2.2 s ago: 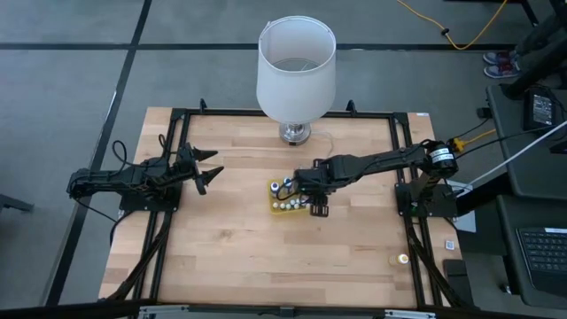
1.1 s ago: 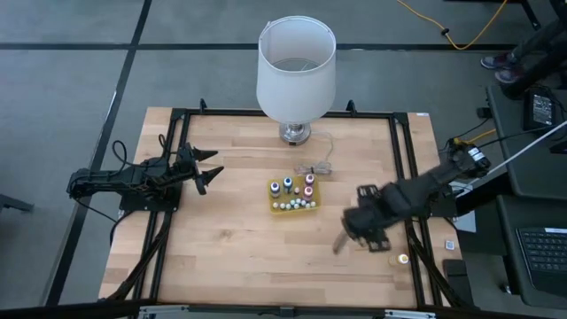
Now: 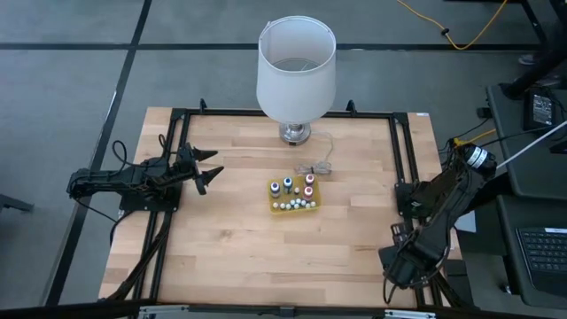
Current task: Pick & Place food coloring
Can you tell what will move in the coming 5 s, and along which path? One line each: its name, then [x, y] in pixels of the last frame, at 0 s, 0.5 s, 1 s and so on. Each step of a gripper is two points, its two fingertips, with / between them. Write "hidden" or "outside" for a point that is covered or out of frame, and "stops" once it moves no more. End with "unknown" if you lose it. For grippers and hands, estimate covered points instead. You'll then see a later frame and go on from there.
robot's right gripper: [409, 269]/[404, 250] [406, 268]/[402, 251] [403, 264]/[402, 256] [390, 251]/[389, 243] [362, 231]/[360, 223] [323, 214]/[322, 206] [303, 200]/[302, 193] [297, 196]/[296, 189] [292, 195]/[291, 188] stops

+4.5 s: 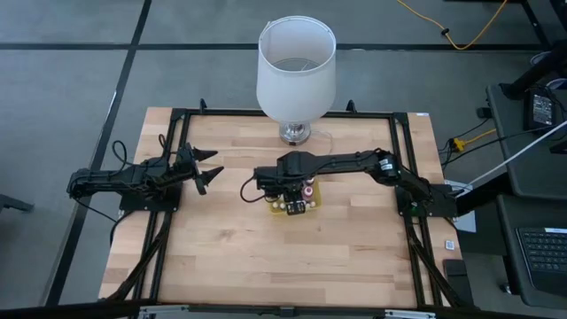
robot's right gripper: [291, 195]/[290, 188] [291, 197]/[290, 190] [292, 198]/[290, 189] [296, 197]/[295, 188] [288, 186]/[288, 177] [283, 181]/[283, 171] [311, 191]/[310, 181] [327, 183]/[328, 172] [336, 165]/[339, 156] [341, 167]/[345, 159] [348, 163]/[349, 159]

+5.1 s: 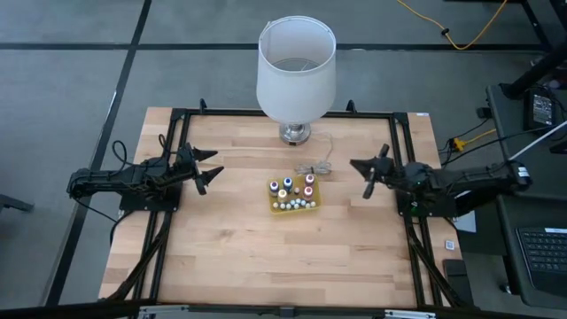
robot's right gripper: [350, 161]/[350, 160] [353, 162]/[354, 162] [357, 160]/[358, 159] stops

